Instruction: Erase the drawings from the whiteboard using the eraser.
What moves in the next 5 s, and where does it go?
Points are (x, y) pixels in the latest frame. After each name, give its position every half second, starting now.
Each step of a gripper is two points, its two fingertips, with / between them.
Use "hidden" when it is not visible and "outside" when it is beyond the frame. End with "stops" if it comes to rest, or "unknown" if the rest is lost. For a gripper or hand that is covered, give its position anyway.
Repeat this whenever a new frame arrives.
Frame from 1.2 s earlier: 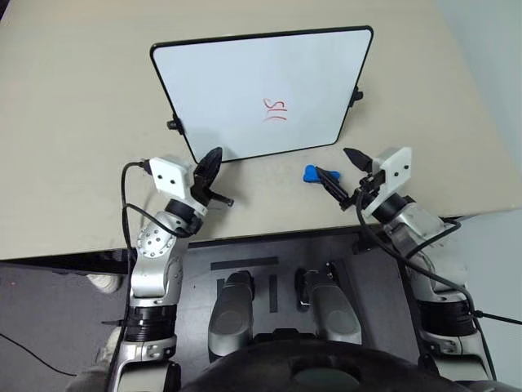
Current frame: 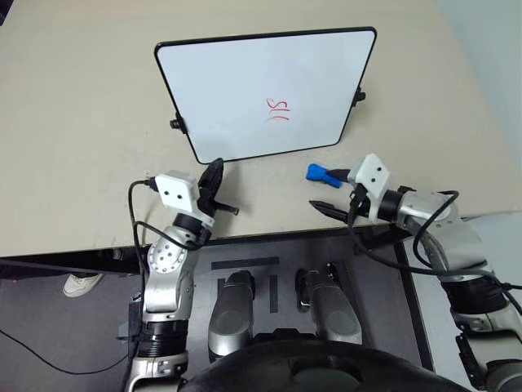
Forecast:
blue bone-shaped eraser: (324, 176) (323, 173) (322, 171) (297, 126) (281, 118) (282, 113) (288, 94) (286, 124) (275, 113) (265, 115) (269, 98)
black-framed whiteboard: (267, 92) (267, 92) (267, 92) (263, 91) (262, 90) (259, 87) (257, 86) (254, 87) stops
right gripper: (326, 172)/(309, 202) (325, 171)/(312, 189) (323, 171)/(315, 177) (296, 132)/(295, 130) (279, 125)/(281, 119) (280, 120)/(282, 115) (285, 102)/(288, 96) (283, 130)/(286, 124) (273, 120)/(276, 114) (263, 123)/(266, 117) (266, 107)/(269, 100)

